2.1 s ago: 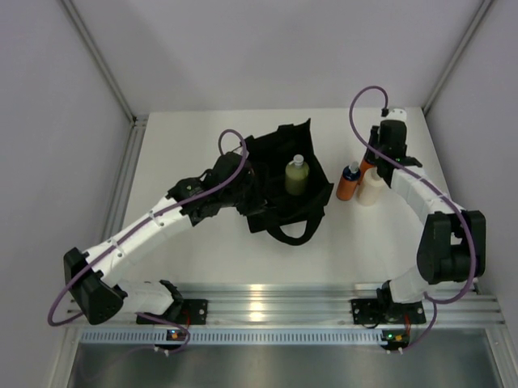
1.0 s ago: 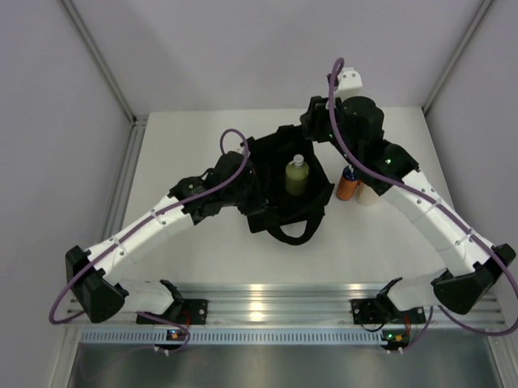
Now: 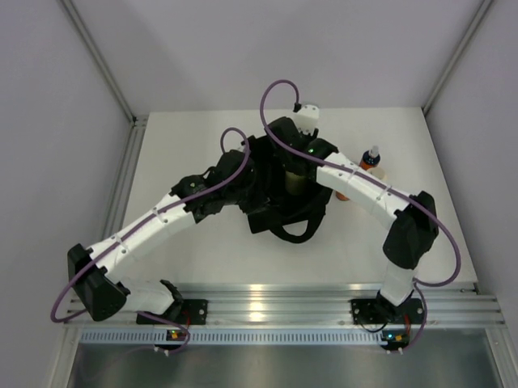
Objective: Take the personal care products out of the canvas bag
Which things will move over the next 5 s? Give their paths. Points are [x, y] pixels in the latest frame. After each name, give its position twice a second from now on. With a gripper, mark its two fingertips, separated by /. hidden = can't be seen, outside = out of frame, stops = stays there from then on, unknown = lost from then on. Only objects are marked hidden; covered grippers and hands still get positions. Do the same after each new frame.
robot's right gripper: [285, 146]/[299, 150] [292, 148]/[305, 152] [291, 156]/[305, 161] [293, 156]/[305, 161] [293, 157]/[304, 161] [293, 157]/[301, 161] [295, 158]/[302, 161] [295, 160]/[302, 162] [295, 161]/[302, 163] [294, 153]/[302, 154] [289, 149]/[297, 149]

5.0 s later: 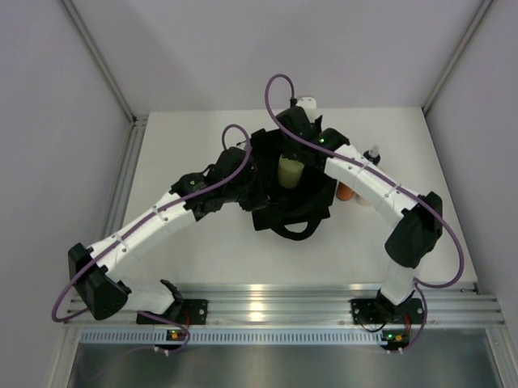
pale green pump bottle: [291, 167] [292, 161] [288, 154] [298, 150] [334, 148] [382, 160] [379, 206] [367, 221] stops
robot's left gripper: [277, 201]/[277, 201] [277, 201]/[277, 201] [277, 201]/[277, 201] [276, 201]/[276, 200] [275, 199]/[276, 199] [274, 195]/[274, 195] [271, 194]/[271, 194] [268, 194]/[269, 194] [263, 195]/[269, 192] [250, 190]/[276, 176] [201, 155]/[234, 145]
robot's right gripper: [289, 149]/[296, 149] [288, 144]/[296, 142] [282, 137]/[290, 134] [290, 130]/[298, 125] [330, 110]/[340, 107] [390, 122]/[400, 123] [394, 177]/[403, 179] [372, 200]/[380, 201] [365, 195]/[379, 197] [369, 170]/[391, 174] [382, 147]/[420, 153]

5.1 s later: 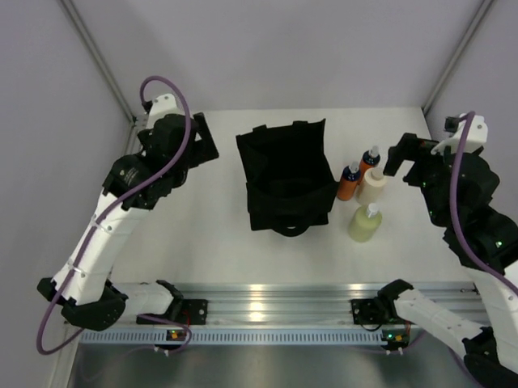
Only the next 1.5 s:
robot's left gripper: [173, 153]/[207, 142] [109, 193]/[145, 176] [107, 206]/[144, 192] [110, 210]/[146, 197]
robot's right gripper: [392, 149]/[431, 155] [426, 195]/[469, 202] [433, 221]/[475, 226] [425, 222]/[467, 226]

